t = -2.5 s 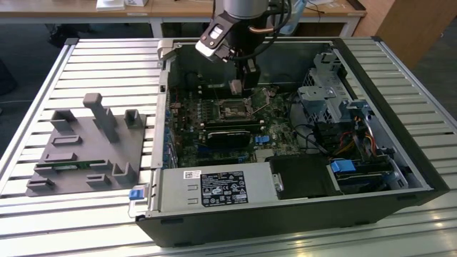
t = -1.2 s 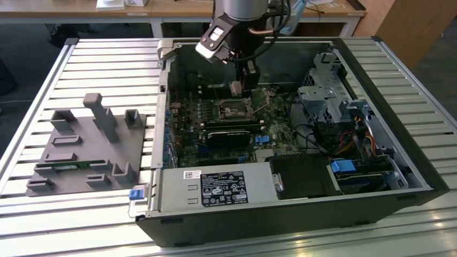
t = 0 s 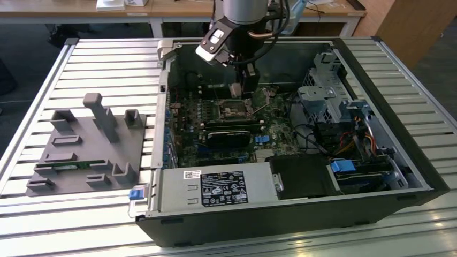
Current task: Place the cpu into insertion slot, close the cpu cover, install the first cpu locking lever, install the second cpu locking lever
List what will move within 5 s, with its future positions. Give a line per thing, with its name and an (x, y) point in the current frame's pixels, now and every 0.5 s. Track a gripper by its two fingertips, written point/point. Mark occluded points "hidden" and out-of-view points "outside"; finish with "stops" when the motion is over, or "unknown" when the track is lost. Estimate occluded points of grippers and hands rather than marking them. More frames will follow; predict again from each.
silver square CPU: (240, 90) (239, 90) (239, 91) (239, 94) (239, 95) (238, 97) (238, 99) (237, 100) (237, 102) stops
gripper: (245, 102)/(240, 89) (244, 103)/(240, 89) (244, 104)/(240, 91) (244, 106)/(240, 93) (243, 108)/(240, 94) (242, 109)/(239, 96) (242, 111)/(239, 98) (242, 112)/(239, 99) (241, 114)/(238, 101) (240, 115)/(237, 103) (239, 117)/(236, 104)

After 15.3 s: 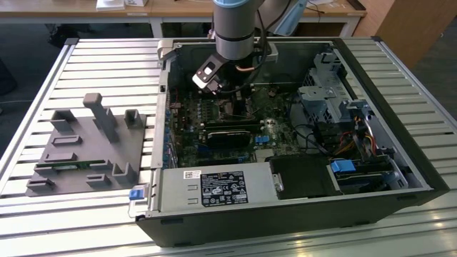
gripper: (236, 119)/(234, 105) (236, 117)/(234, 105) (235, 114)/(233, 108) (234, 111)/(234, 110) (234, 110)/(234, 110) (234, 110)/(234, 110) (234, 110)/(234, 110) (234, 109)/(234, 109) (234, 108)/(234, 107) stops

